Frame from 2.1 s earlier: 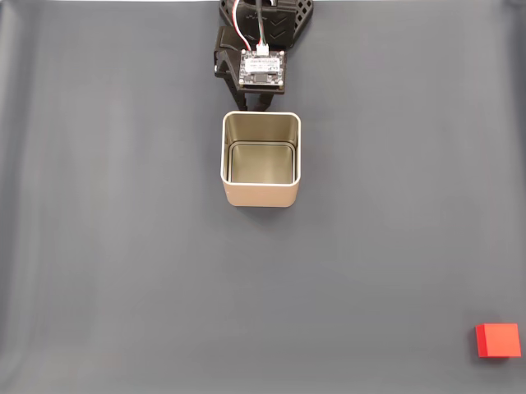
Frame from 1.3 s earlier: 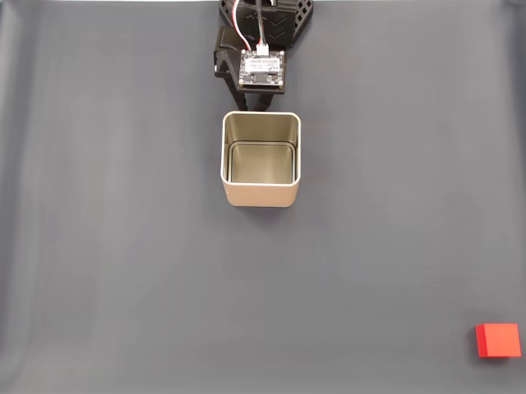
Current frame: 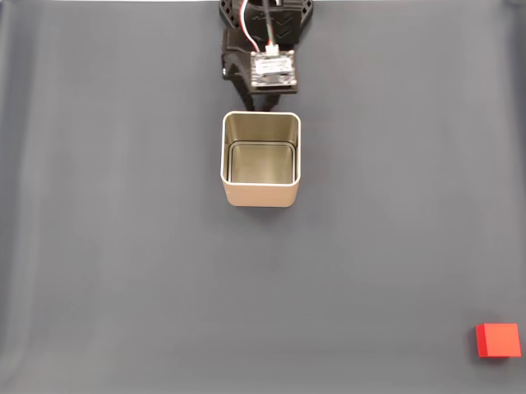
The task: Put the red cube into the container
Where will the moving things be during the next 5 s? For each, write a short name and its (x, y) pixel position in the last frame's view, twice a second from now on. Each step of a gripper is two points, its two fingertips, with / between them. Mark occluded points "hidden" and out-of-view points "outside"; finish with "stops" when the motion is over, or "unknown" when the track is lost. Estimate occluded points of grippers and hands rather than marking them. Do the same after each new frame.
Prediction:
gripper: (257, 102)/(257, 102) (302, 120)/(308, 117) (340, 109)/(348, 105) (378, 136)/(391, 131) (418, 214)/(452, 209) (452, 280)/outside (477, 316)/outside (476, 330)/outside (485, 341)/outside (488, 344)/outside (490, 355)/(523, 345)

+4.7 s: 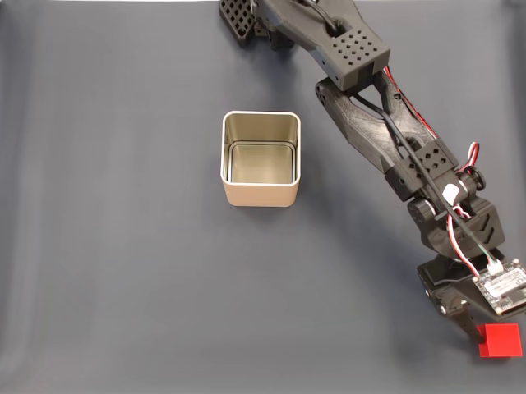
gripper: (490, 347)/outside (490, 354)/(515, 347) (487, 351)/(498, 347) (466, 320)/(474, 317) (457, 316)/(501, 305) (471, 345)/outside (482, 357)/outside (491, 353)/outside (498, 361)/outside (501, 365)/outside (500, 366)/(523, 354)

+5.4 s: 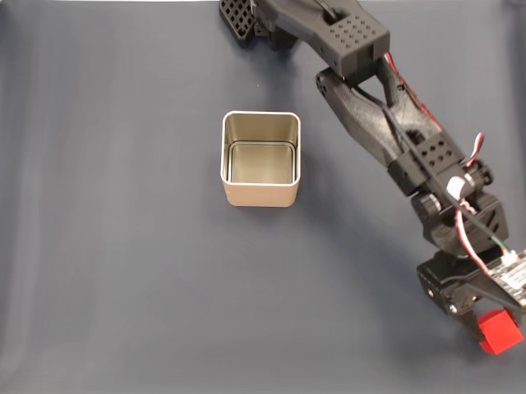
red cube: (498, 332) (476, 295) (401, 226) (334, 186) (280, 158) (266, 151) (270, 158) stops
gripper: (486, 343)/(509, 333) (459, 304)/(484, 295) (390, 231)/(417, 223) (299, 186)/(325, 183) (262, 161)/(287, 160) (251, 153)/(276, 154) (252, 153)/(275, 153) (252, 152)/(299, 154) (251, 154)/(305, 156) (232, 154)/(254, 156) (161, 117)/(161, 117)

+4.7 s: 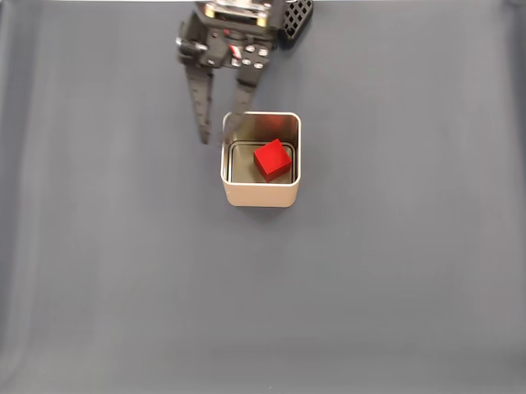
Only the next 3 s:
gripper: (206, 146)/(207, 146) (175, 108)/(175, 108) (238, 113)/(238, 113) (258, 112)/(258, 112) (262, 104)/(262, 104) (258, 104)/(258, 104) (256, 103)/(256, 103)

